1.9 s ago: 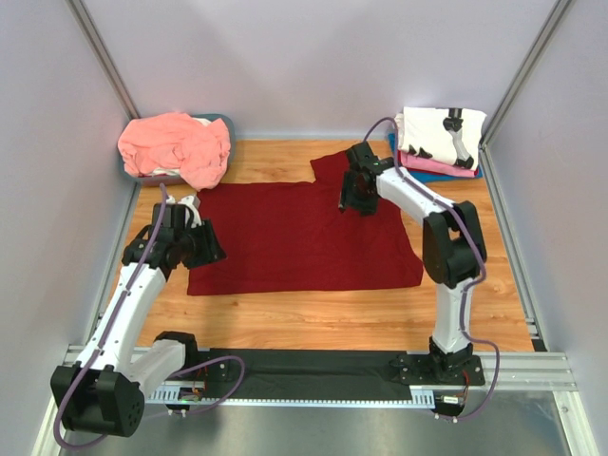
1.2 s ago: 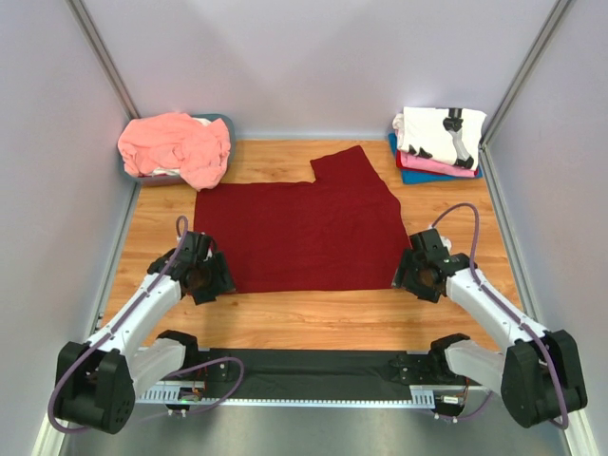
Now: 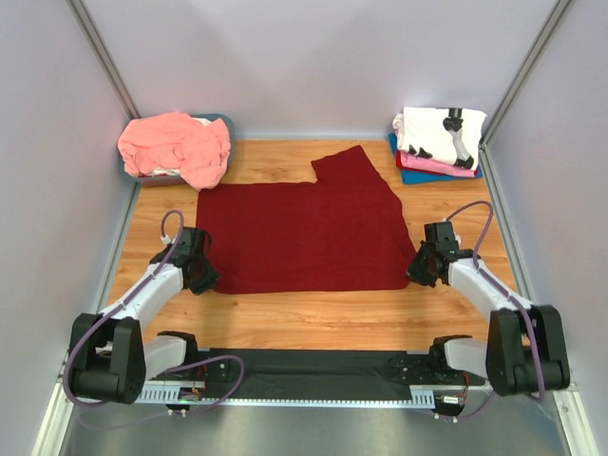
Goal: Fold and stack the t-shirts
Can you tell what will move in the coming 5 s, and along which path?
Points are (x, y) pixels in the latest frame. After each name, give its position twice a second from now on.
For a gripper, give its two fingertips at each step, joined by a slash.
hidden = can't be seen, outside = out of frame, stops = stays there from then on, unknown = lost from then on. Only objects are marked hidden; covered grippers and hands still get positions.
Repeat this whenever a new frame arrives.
dark red t-shirt: (310, 233) (316, 243) (318, 251) stops
robot's left gripper: (213, 285)/(213, 285) (218, 287)/(218, 287) (202, 307)/(224, 290) (187, 265)/(215, 256) (192, 260)/(218, 254) (193, 259)/(218, 253) (193, 260)/(219, 254) (201, 247)/(225, 239) (206, 203)/(223, 196) (213, 205)/(222, 201) (221, 204)/(221, 204)
robot's right gripper: (408, 276)/(408, 276) (415, 284)/(415, 284) (412, 287)/(427, 303) (391, 196)/(408, 205) (371, 150)/(388, 157) (365, 159)/(382, 166) (370, 165)/(370, 165) (365, 166)/(365, 166) (361, 152)/(361, 152) stops

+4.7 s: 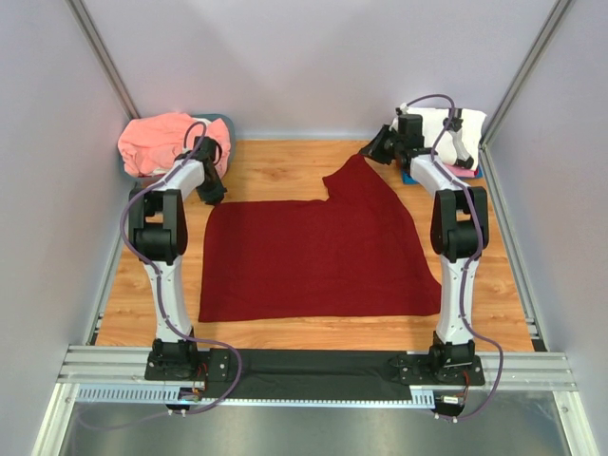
dark red t-shirt: (319, 253) (319, 253) (318, 255) (319, 271) (319, 273) (320, 274) (320, 275) (319, 274) (307, 260) (298, 245) (307, 245)
robot's left gripper: (216, 204)/(219, 203) (221, 207)/(221, 207) (216, 209)/(216, 209) (216, 227)/(216, 227) (216, 230)/(216, 230) (215, 241)/(215, 241) (203, 243)/(224, 243) (224, 253)/(242, 254) (230, 257)/(245, 259) (247, 283)/(262, 285) (276, 306)/(292, 307)
robot's right gripper: (362, 152)/(362, 152) (359, 155)/(359, 155) (378, 180)/(378, 180) (400, 208)/(400, 208) (406, 223)/(406, 223) (414, 250)/(414, 250) (404, 253)/(430, 266) (372, 277)/(395, 288) (340, 228)/(360, 238) (316, 181)/(332, 189) (313, 164)/(326, 173)

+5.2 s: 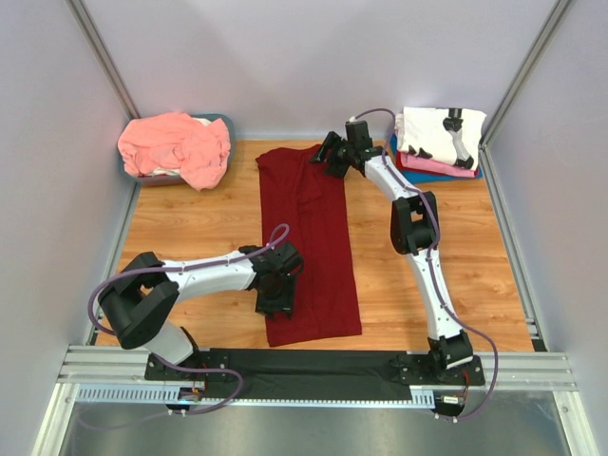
dark red t-shirt: (309, 245) (309, 245) (309, 245) (309, 245) (309, 245) (309, 245) (310, 246) (310, 248) (310, 241) (309, 227) (309, 217)
robot's left gripper: (274, 317)/(290, 317) (263, 305)/(282, 307) (246, 320)/(264, 321) (251, 337)/(267, 337) (256, 336)/(271, 336) (253, 335)/(268, 334) (260, 337)/(274, 336) (273, 342)/(273, 342) (272, 333)/(272, 333) (272, 292)/(272, 292) (271, 252)/(271, 252)
robot's right gripper: (313, 163)/(326, 172) (314, 167)/(330, 178) (338, 172)/(362, 182) (369, 300)/(387, 305) (354, 327)/(372, 332) (350, 329)/(355, 330) (357, 332)/(357, 332) (356, 333)/(356, 333) (360, 333)/(360, 333) (357, 280)/(357, 280) (355, 241)/(355, 241)

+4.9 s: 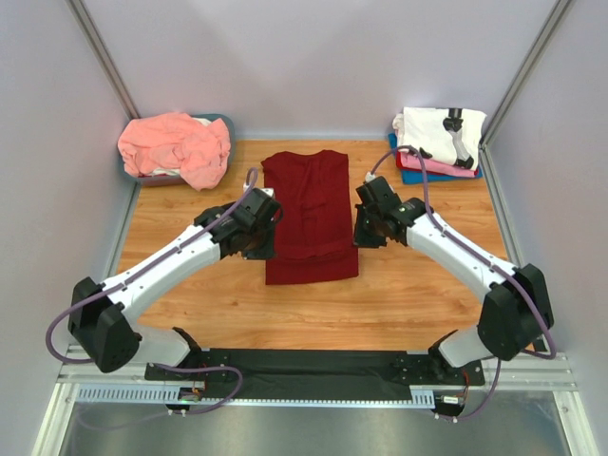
dark red t-shirt: (309, 218) (309, 215) (309, 212) (309, 211) (309, 211) (309, 211) (309, 211) (309, 211) (309, 213) (312, 225) (310, 235)
robot's left gripper: (270, 256)/(270, 256) (274, 238)/(274, 238) (272, 225)/(272, 225) (270, 224)/(270, 224) (257, 178)/(271, 177) (245, 232)/(260, 229) (249, 259)/(263, 256) (257, 274)/(269, 270) (269, 271)/(271, 270) (267, 276)/(267, 276) (259, 281)/(259, 281)
robot's right gripper: (356, 244)/(356, 244) (351, 229)/(351, 229) (352, 218)/(352, 218) (349, 218)/(349, 218) (345, 173)/(363, 179) (350, 238)/(367, 246) (349, 256)/(358, 261) (351, 261)/(352, 262) (350, 262)/(350, 262) (354, 274)/(354, 275) (361, 279)/(361, 279)

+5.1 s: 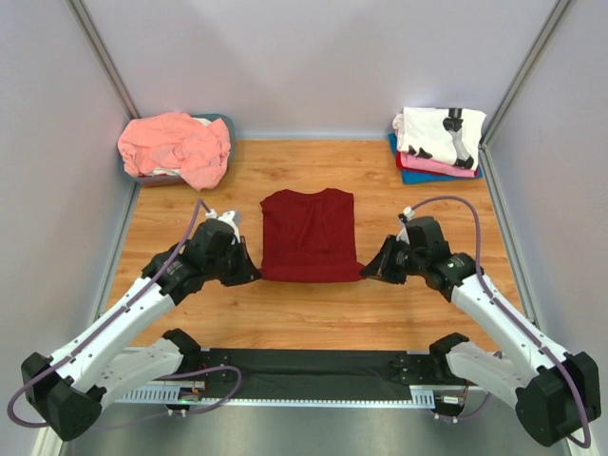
dark red t-shirt: (310, 237) (310, 230) (311, 214) (311, 208) (311, 207) (311, 208) (308, 225) (312, 246) (312, 246) (311, 246) (305, 248)
robot's left gripper: (259, 275)/(259, 275) (263, 248)/(263, 248) (266, 189)/(266, 189) (256, 201)/(273, 195) (245, 184)/(267, 180) (259, 225)/(279, 222) (269, 244)/(280, 243) (242, 243)/(262, 243) (223, 257)/(244, 260) (212, 256)/(234, 259) (209, 257)/(230, 259)
robot's right gripper: (362, 273)/(363, 273) (361, 248)/(362, 248) (348, 181)/(349, 181) (331, 179)/(351, 191) (344, 191)/(368, 201) (345, 205)/(359, 211) (342, 250)/(346, 251) (350, 241)/(379, 247) (347, 228)/(371, 236) (337, 220)/(352, 226) (336, 234)/(336, 234)

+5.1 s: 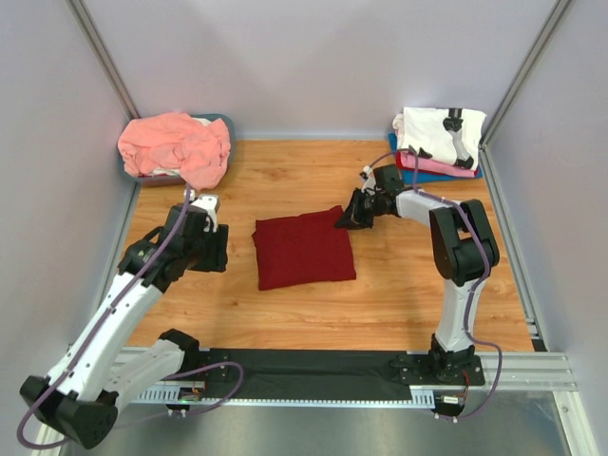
dark red t-shirt: (304, 249) (343, 191) (371, 160) (399, 125) (417, 109) (429, 119) (437, 123) (442, 132) (448, 130) stops
robot's right gripper: (337, 226)/(337, 226) (357, 159)/(357, 159) (385, 129)/(385, 129) (410, 93)/(410, 93) (436, 76)/(436, 76) (450, 86)/(450, 86) (472, 94)/(472, 94) (479, 116)/(479, 116) (485, 116)/(485, 116) (475, 124)/(493, 139) (493, 115)/(510, 135)

